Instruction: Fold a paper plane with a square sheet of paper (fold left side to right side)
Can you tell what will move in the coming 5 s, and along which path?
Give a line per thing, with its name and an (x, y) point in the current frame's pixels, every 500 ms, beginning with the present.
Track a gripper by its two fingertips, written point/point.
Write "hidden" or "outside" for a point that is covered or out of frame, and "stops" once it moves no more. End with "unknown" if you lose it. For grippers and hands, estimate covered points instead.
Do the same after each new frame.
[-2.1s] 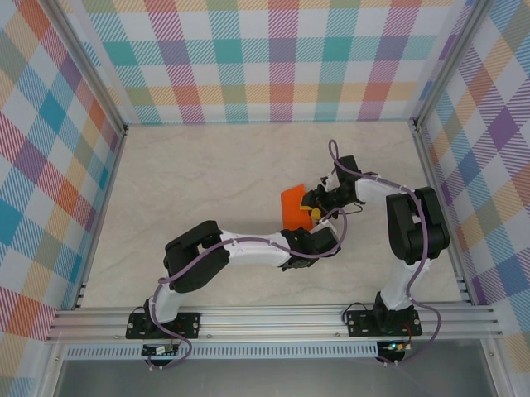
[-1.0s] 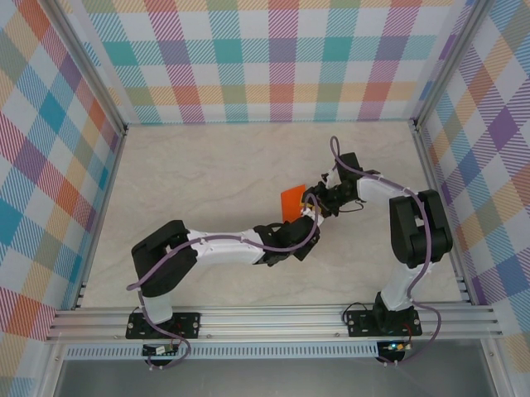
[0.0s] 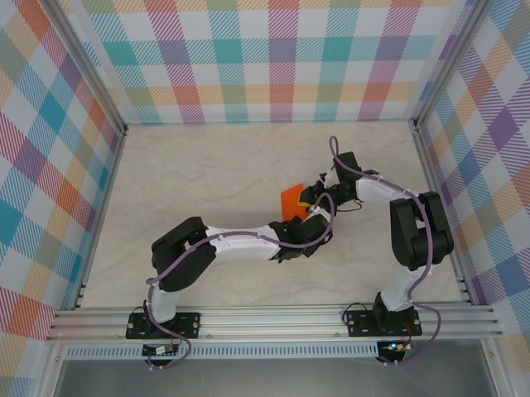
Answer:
robot's left gripper: (301, 225)/(314, 237) (306, 231)/(307, 232) (307, 232)/(307, 232) (303, 232)/(303, 232) (300, 228)/(300, 228) (296, 225)/(296, 225) (293, 224)/(293, 224) (288, 220)/(288, 220) stops
robot's right gripper: (298, 204)/(304, 211) (298, 205)/(305, 211) (299, 195)/(311, 205) (323, 191)/(345, 203) (329, 221)/(343, 228) (315, 234)/(315, 234) (309, 236)/(310, 236) stops

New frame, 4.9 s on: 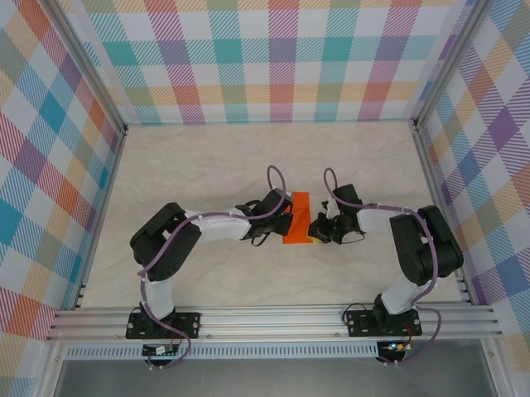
robot's right gripper: (308, 236)/(308, 237) (307, 236)/(308, 237) (307, 236)/(308, 237) (307, 236)/(308, 237) (308, 237)/(308, 237) (308, 237)/(308, 237) (308, 237)/(308, 237) (310, 236)/(310, 236) (302, 216)/(302, 216) (297, 216)/(297, 216) (301, 220)/(301, 220)

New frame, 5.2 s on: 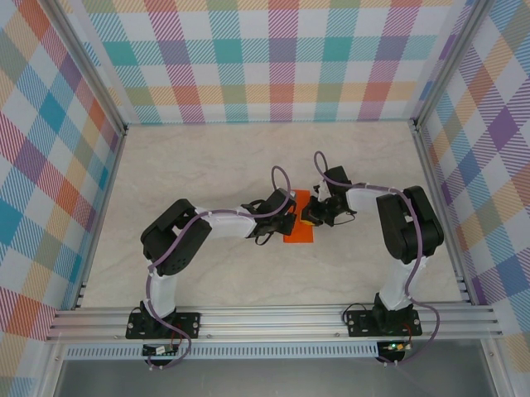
robot's left gripper: (287, 220)/(287, 220) (286, 212)/(293, 214) (296, 227)/(302, 229) (292, 232)/(297, 233) (289, 234)/(294, 235) (288, 233)/(291, 234) stops
robot's right gripper: (302, 220)/(302, 220) (302, 221)/(302, 221) (302, 221)/(302, 221) (302, 221)/(302, 221) (302, 221)/(302, 221) (302, 221)/(302, 221) (302, 216)/(302, 216) (292, 228)/(292, 228) (293, 228)/(293, 228) (304, 221)/(304, 221) (319, 209)/(319, 209)

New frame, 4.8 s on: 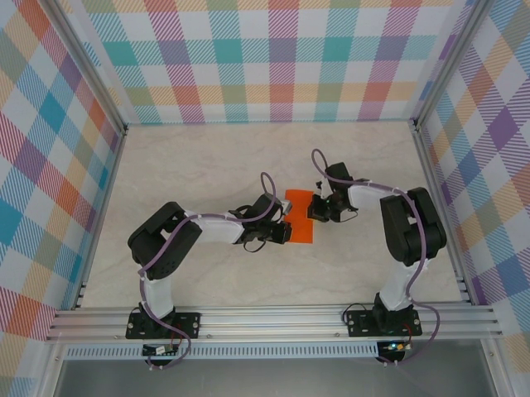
robot's left gripper: (288, 233)/(288, 233) (288, 233)/(288, 233) (288, 234)/(288, 234) (293, 235)/(293, 236) (289, 239)/(289, 239) (285, 238)/(285, 238) (290, 232)/(290, 232) (291, 235)/(291, 235) (289, 236)/(289, 236) (278, 240)/(280, 240) (285, 218)/(294, 217)
robot's right gripper: (310, 217)/(310, 217) (309, 204)/(309, 204) (298, 222)/(298, 222) (299, 222)/(299, 222) (300, 222)/(300, 222) (300, 222)/(300, 222) (301, 222)/(301, 222) (301, 222)/(301, 222) (302, 222)/(302, 222) (301, 221)/(301, 221) (307, 204)/(320, 207)

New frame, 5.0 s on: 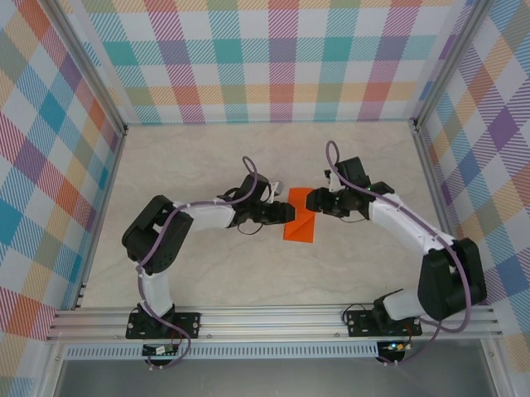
orange paper sheet: (300, 215) (300, 215) (300, 214) (300, 214) (299, 213) (304, 200) (305, 153) (299, 157) (296, 162) (294, 168) (284, 188)
robot's left gripper: (285, 218)/(295, 216) (284, 219)/(291, 218) (282, 216)/(290, 215) (286, 218)/(286, 218) (282, 216)/(285, 216) (253, 209)/(273, 205) (268, 185)/(275, 181) (288, 184)/(291, 184) (289, 186)/(291, 187) (287, 188)/(287, 188) (276, 216)/(276, 216)
robot's right gripper: (308, 205)/(320, 207) (308, 226)/(324, 231) (307, 225)/(322, 230) (299, 224)/(313, 230) (293, 220)/(300, 224) (300, 199)/(300, 199) (299, 168)/(300, 168) (292, 170)/(292, 170) (292, 173)/(292, 173) (297, 179)/(304, 182) (350, 212)/(381, 221)

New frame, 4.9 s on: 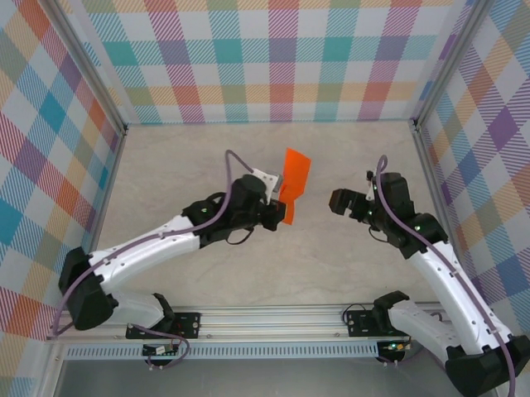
orange paper sheet: (291, 184) (264, 201) (272, 216) (275, 216) (275, 216) (275, 217) (275, 217) (275, 217) (276, 217) (278, 217) (280, 217)
robot's left gripper: (284, 208)/(284, 208) (261, 222)/(261, 222) (268, 229)/(270, 231) (283, 232)/(296, 240) (252, 212)/(273, 214) (248, 214)/(263, 206) (253, 214)/(267, 206) (257, 214)/(270, 206) (260, 214)/(272, 206) (263, 220)/(275, 213) (266, 223)/(270, 222)
robot's right gripper: (335, 197)/(364, 205) (374, 218)/(407, 232) (386, 226)/(419, 242) (384, 224)/(418, 238) (331, 221)/(352, 226) (292, 203)/(294, 204) (287, 193)/(288, 193) (288, 198)/(288, 199) (287, 198)/(288, 199) (287, 198)/(288, 199) (284, 195)/(290, 197)

